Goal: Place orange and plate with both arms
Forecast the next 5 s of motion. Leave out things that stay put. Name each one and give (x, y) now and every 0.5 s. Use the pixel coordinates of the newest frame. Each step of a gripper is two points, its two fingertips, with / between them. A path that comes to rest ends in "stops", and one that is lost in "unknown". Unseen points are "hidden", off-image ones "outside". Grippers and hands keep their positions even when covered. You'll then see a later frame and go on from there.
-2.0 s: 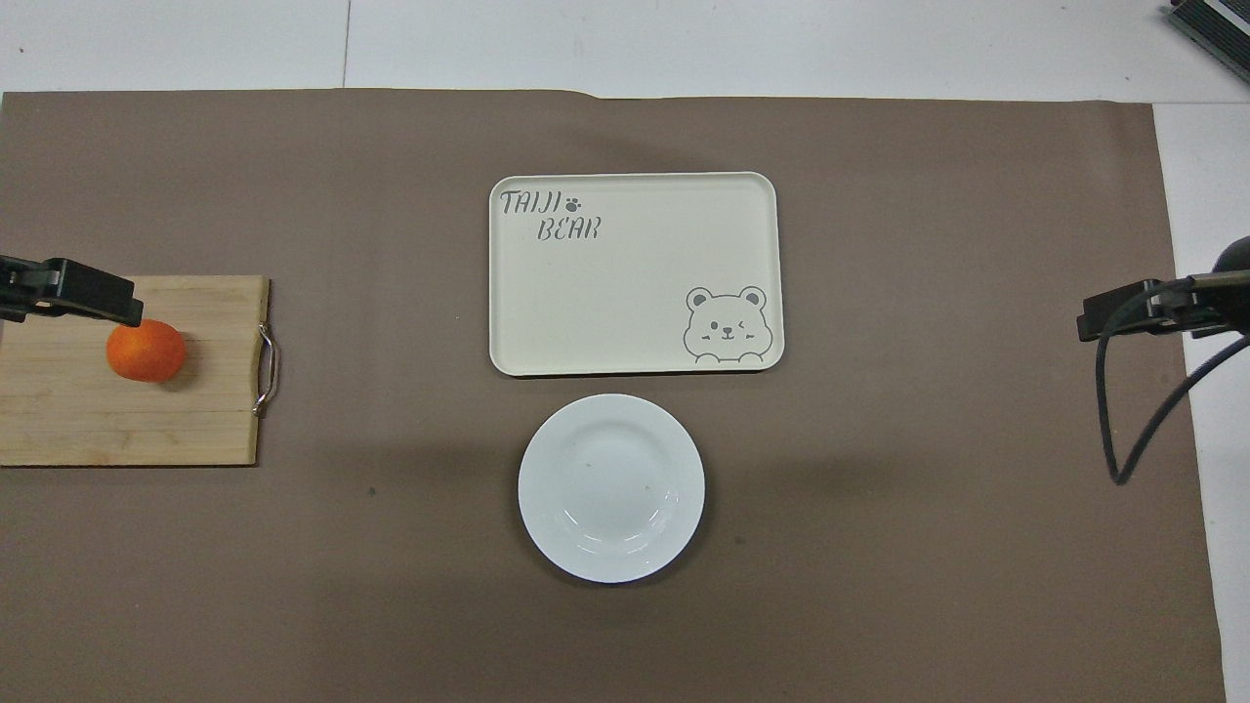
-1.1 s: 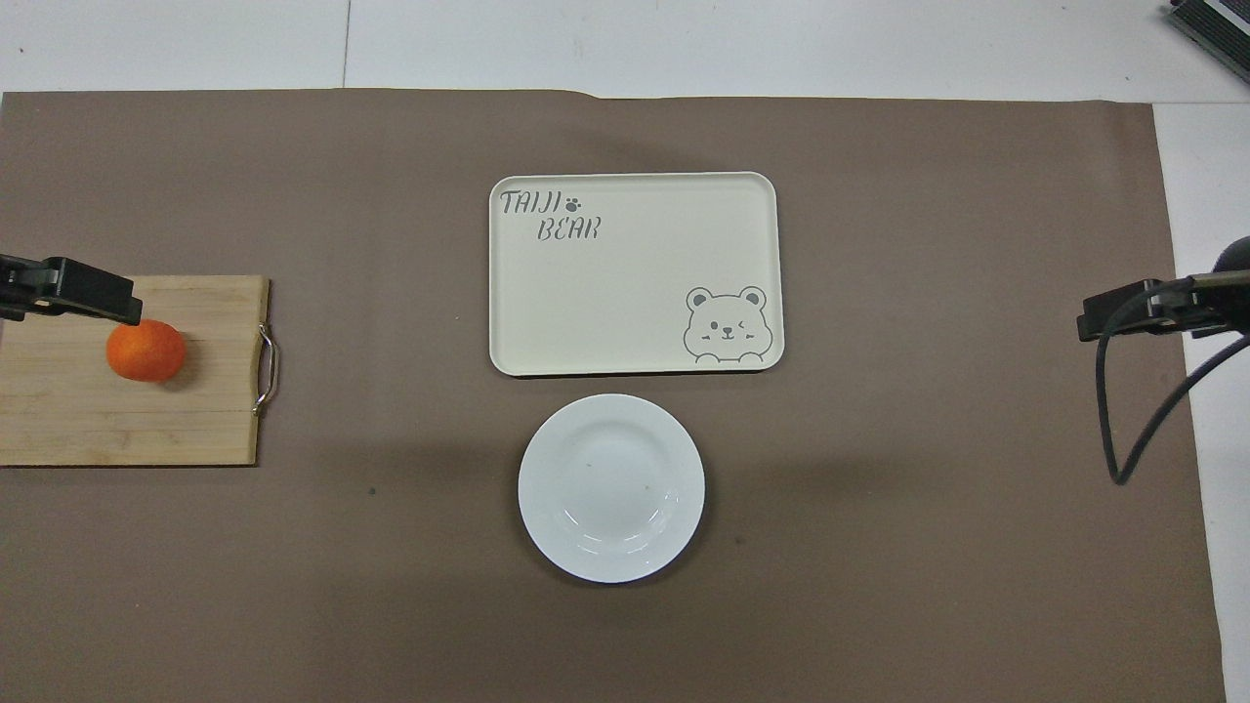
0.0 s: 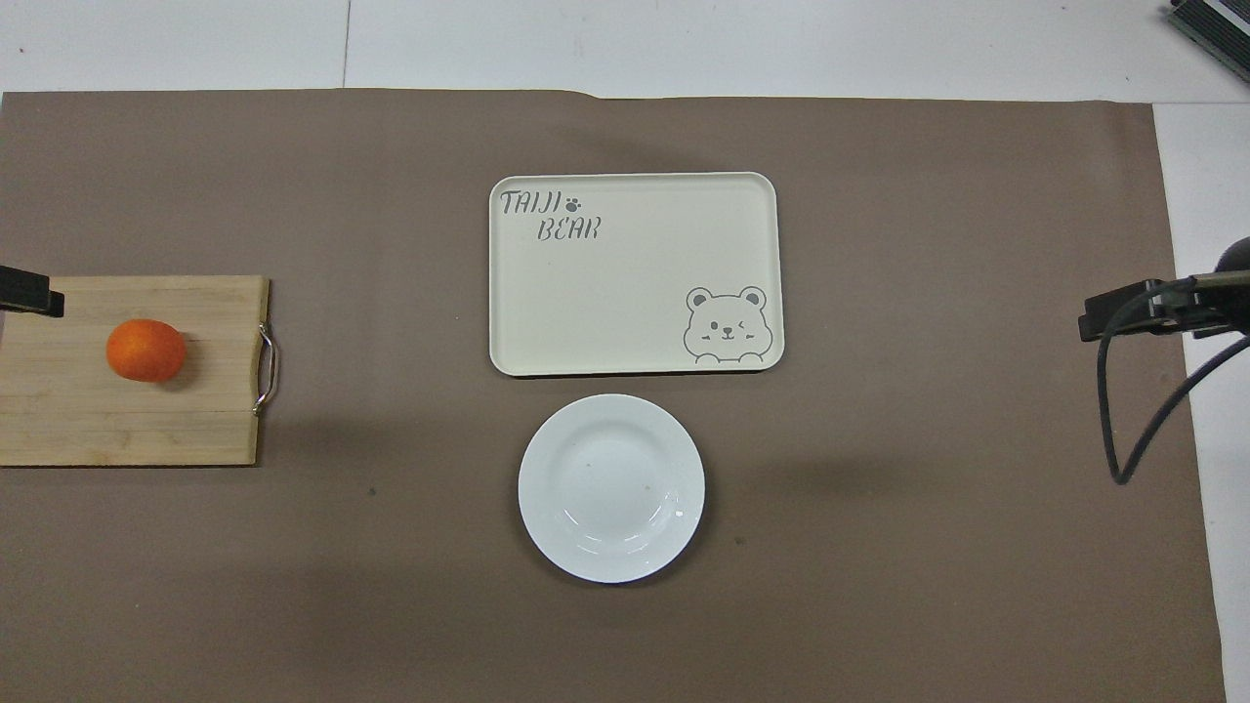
orange: (146, 350) (146, 350) (146, 350) (146, 350) (146, 350) (146, 348) (152, 337) (246, 379) (382, 451) (514, 476) (592, 493)
robot's left gripper: (47, 302)/outside (92, 308)/(5, 316) (155, 332)/(78, 339) (178, 332)/(105, 339) (181, 341)/(110, 344) (175, 345)/(117, 341) (177, 329)/(116, 320) (271, 359)/(205, 355) (418, 447)/(350, 451) (544, 465)/(481, 465) (631, 484)/(571, 482)
robot's right gripper: (1195, 326)/(1089, 328) (1184, 337)/(1083, 336) (1081, 366)/(1001, 371) (973, 404)/(916, 414) (876, 431)/(829, 441) (806, 447)/(762, 459) (765, 463)/(723, 472) (744, 467)/(701, 472) stops

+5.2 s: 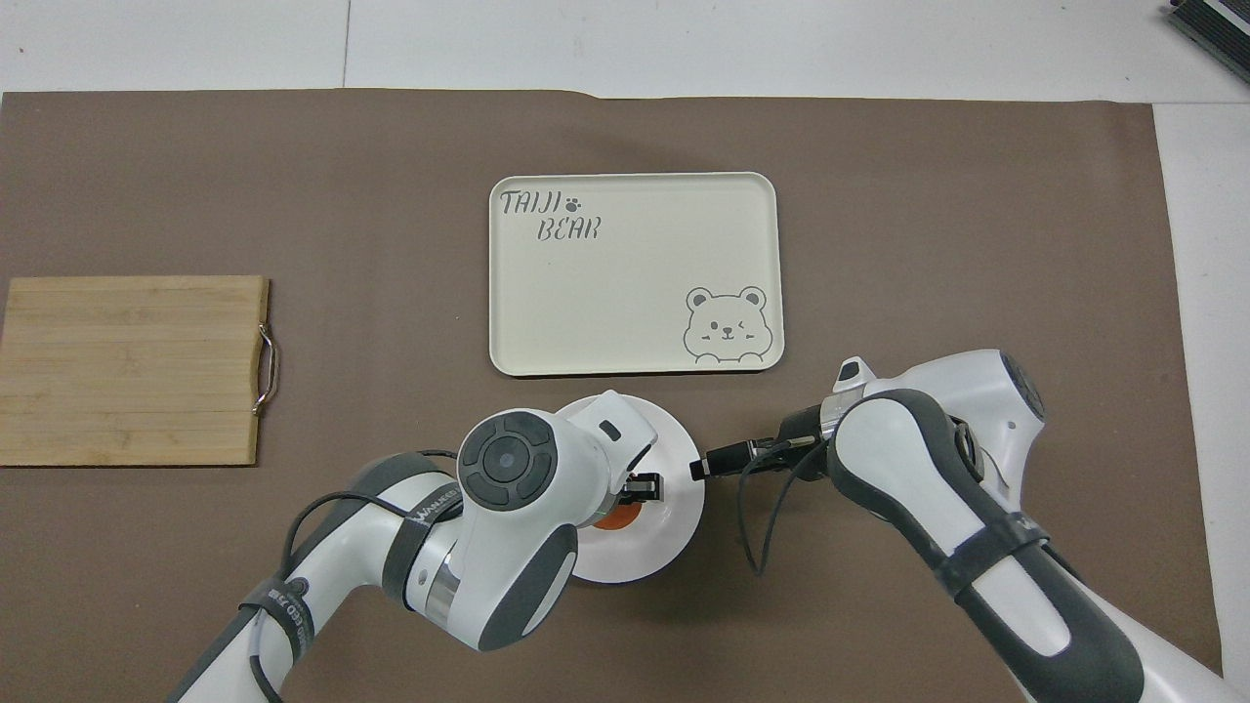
orange: (613, 500) (622, 503) (622, 496) (617, 499) (614, 503) (607, 505) (605, 503) (613, 485) (629, 413) (639, 330) (634, 283)
white round plate: (611, 488) (611, 488) (611, 488) (611, 488) (611, 488) (607, 488) (605, 487) (620, 470) (633, 398) (639, 316) (637, 271)
robot's left gripper: (643, 488)/(584, 488) (648, 487)/(577, 489) (594, 458)/(517, 465) (416, 373)/(325, 388) (234, 342)/(130, 342) (131, 345)/(13, 344) (103, 318)/outside (140, 388)/(29, 384) (152, 387)/(46, 375) (145, 344)/(37, 340) (145, 336)/(36, 333)
robot's right gripper: (740, 467)/(695, 471) (740, 467)/(695, 470) (738, 471)/(692, 473) (709, 486)/(663, 482) (700, 496)/(664, 493) (675, 505)/(669, 505) (672, 505)/(667, 504) (695, 493)/(691, 492) (698, 426)/(695, 425) (707, 347)/(704, 345) (703, 305)/(700, 302)

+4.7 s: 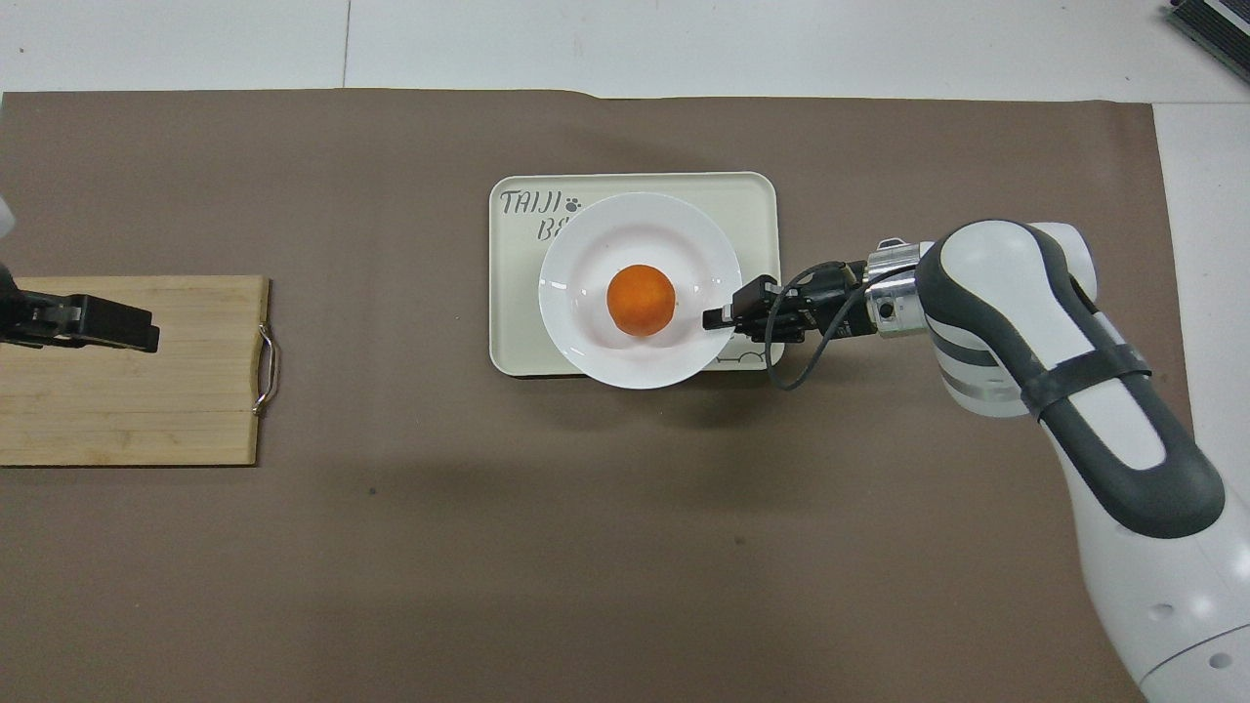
orange: (641, 301) (630, 273) (609, 270) (630, 277) stops
white round plate: (641, 289) (634, 261) (618, 258) (627, 265) stops
robot's right gripper: (708, 325)/(705, 323) (697, 296)/(694, 293) (676, 292)/(673, 289) (778, 287)/(733, 287) (893, 252)/(833, 258) (1015, 241)/(942, 244) (1156, 255)/(1064, 259) (1218, 323)/(1116, 314) (1228, 341)/(1124, 331) (1242, 340)/(1135, 330) (1247, 337)/(1136, 330)

